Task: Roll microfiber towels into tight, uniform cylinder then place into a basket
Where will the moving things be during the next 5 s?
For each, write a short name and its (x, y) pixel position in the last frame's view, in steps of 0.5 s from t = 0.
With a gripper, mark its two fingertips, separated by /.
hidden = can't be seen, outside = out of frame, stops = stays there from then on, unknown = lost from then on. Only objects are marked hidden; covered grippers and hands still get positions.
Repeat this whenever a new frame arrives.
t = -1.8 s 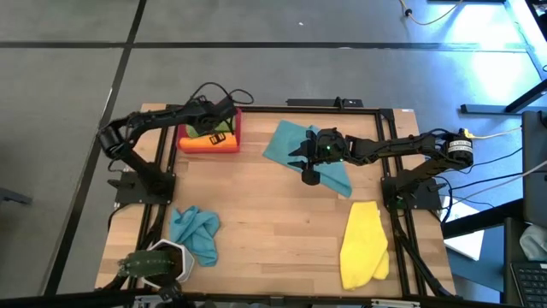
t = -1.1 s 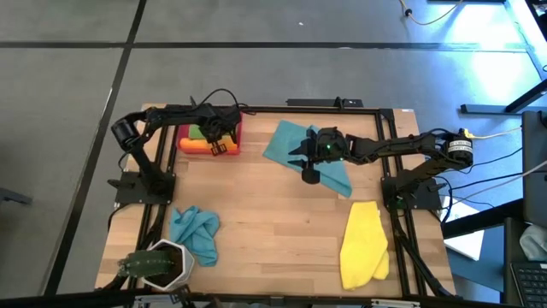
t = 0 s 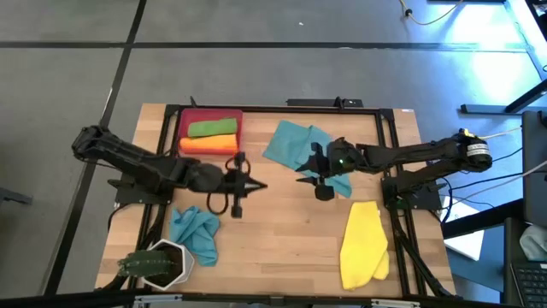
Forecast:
robot's left gripper: (267, 185)/(267, 185) (264, 190)/(264, 190) (259, 175)/(259, 175) (260, 174)/(260, 174) (257, 183)/(257, 183) (256, 190)/(256, 190) (256, 188)/(256, 188) (264, 184)/(264, 184) (293, 187)/(293, 187) (298, 177)/(298, 184) (301, 173)/(301, 181)
robot's right gripper: (297, 180)/(296, 172) (312, 191)/(311, 182) (325, 173)/(327, 164) (326, 166)/(328, 157) (343, 170)/(344, 160) (356, 160)/(358, 150) (358, 145)/(363, 137) stops

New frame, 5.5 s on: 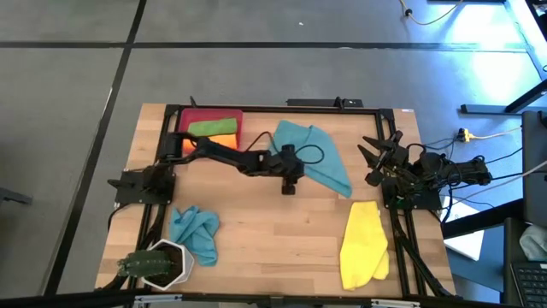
teal microfiber towel: (308, 155) (308, 155) (309, 156) (308, 156) (304, 161) (298, 170) (294, 162) (292, 159) (292, 159) (291, 157) (298, 141)
robot's left gripper: (303, 166)/(303, 175) (297, 155)/(298, 163) (299, 156)/(299, 164) (299, 162)/(299, 162) (307, 156)/(307, 156) (304, 140)/(304, 140) (302, 128)/(302, 128) (300, 125)/(300, 125) (300, 126)/(300, 126) (297, 122)/(297, 122) (279, 108)/(279, 108)
robot's right gripper: (358, 145)/(363, 138) (358, 145)/(363, 138) (358, 145)/(363, 138) (358, 145)/(363, 138) (358, 145)/(363, 138) (358, 161)/(359, 151) (336, 177)/(336, 168) (320, 169)/(324, 162) (317, 162)/(321, 156) (319, 162)/(319, 162) (341, 119)/(341, 119)

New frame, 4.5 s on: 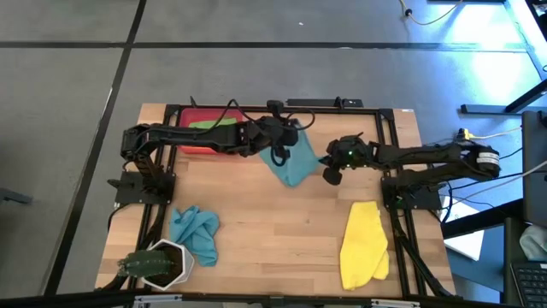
teal microfiber towel: (291, 157) (299, 141) (305, 147) (307, 157) (316, 143) (312, 142) (302, 163) (292, 184) (286, 195) stops
robot's left gripper: (296, 120)/(296, 120) (278, 107)/(278, 107) (262, 124)/(262, 124) (265, 131)/(265, 131) (267, 89)/(267, 89) (258, 148)/(258, 148) (245, 219)/(245, 219) (249, 200)/(249, 200) (248, 175)/(248, 175) (252, 174)/(252, 178) (276, 189)/(276, 196)
robot's right gripper: (319, 161)/(319, 161) (344, 116)/(344, 115) (345, 137)/(345, 136) (343, 146)/(343, 146) (362, 104)/(362, 104) (334, 165)/(334, 165) (326, 238)/(326, 238) (326, 216)/(326, 216) (321, 188)/(321, 187) (318, 184)/(319, 180) (324, 183)/(328, 173)

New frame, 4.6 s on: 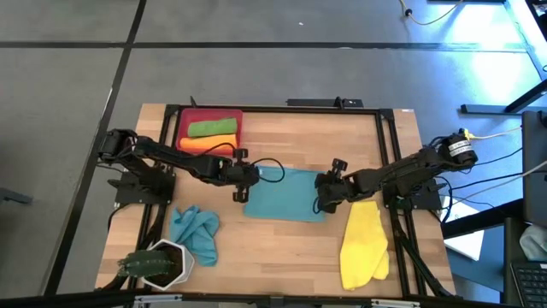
robot's left gripper: (253, 172)/(253, 177) (278, 195)/(277, 202) (258, 212)/(257, 218) (250, 206)/(250, 212) (248, 175)/(249, 180) (268, 157)/(268, 163) (269, 190)/(268, 196) (260, 230)/(258, 236) (258, 227)/(256, 233) (258, 221)/(255, 226) (260, 221)/(256, 224)
robot's right gripper: (319, 184)/(321, 179) (323, 183)/(327, 173) (319, 176)/(320, 170) (322, 179)/(322, 177) (328, 201)/(328, 200) (309, 235)/(308, 234) (309, 234)/(309, 233) (309, 242)/(308, 241) (311, 242)/(310, 241) (310, 239)/(310, 238) (309, 234)/(309, 232)

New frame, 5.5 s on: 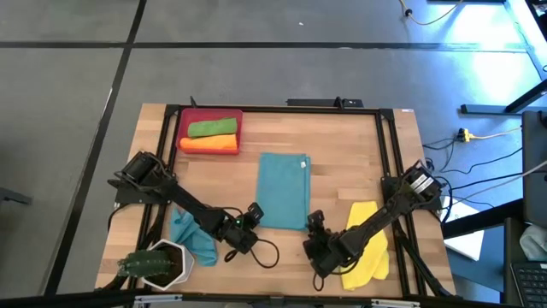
teal microfiber towel: (283, 192) (283, 192) (282, 192) (282, 203) (282, 225) (283, 228) (289, 217) (291, 213) stops
robot's left gripper: (258, 222)/(258, 222) (260, 223)/(260, 223) (261, 222)/(261, 222) (258, 224)/(258, 224) (253, 259)/(253, 259) (258, 219)/(258, 219) (267, 200)/(267, 200) (270, 187)/(269, 192) (268, 180)/(268, 188) (230, 171)/(228, 181) (198, 148)/(197, 158)
robot's right gripper: (310, 234)/(307, 225) (308, 227)/(306, 217) (306, 225)/(304, 215) (305, 227)/(304, 226) (302, 266)/(302, 266) (303, 234)/(303, 234) (315, 215)/(315, 215) (315, 207)/(315, 206) (315, 206)/(319, 196) (330, 204)/(332, 194) (333, 205)/(335, 196)

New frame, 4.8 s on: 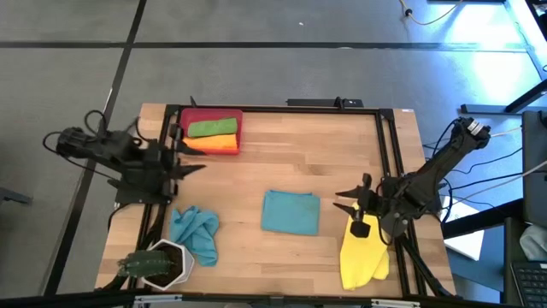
robot's left gripper: (208, 154)/(207, 165) (193, 145)/(192, 156) (193, 145)/(191, 155) (245, 190)/(243, 199) (266, 216)/(263, 225) (264, 225)/(261, 235) (267, 219)/(262, 231) (267, 220)/(262, 229) (268, 224)/(266, 228) (267, 232)/(267, 232) (264, 221)/(264, 221)
robot's right gripper: (334, 204)/(336, 195) (331, 207)/(333, 198) (322, 216)/(324, 207) (316, 228)/(317, 216) (318, 245)/(315, 227) (312, 250)/(310, 234) (313, 238)/(312, 223) (313, 234)/(313, 225) (314, 232)/(314, 230) (313, 238)/(313, 238) (315, 235)/(315, 235)

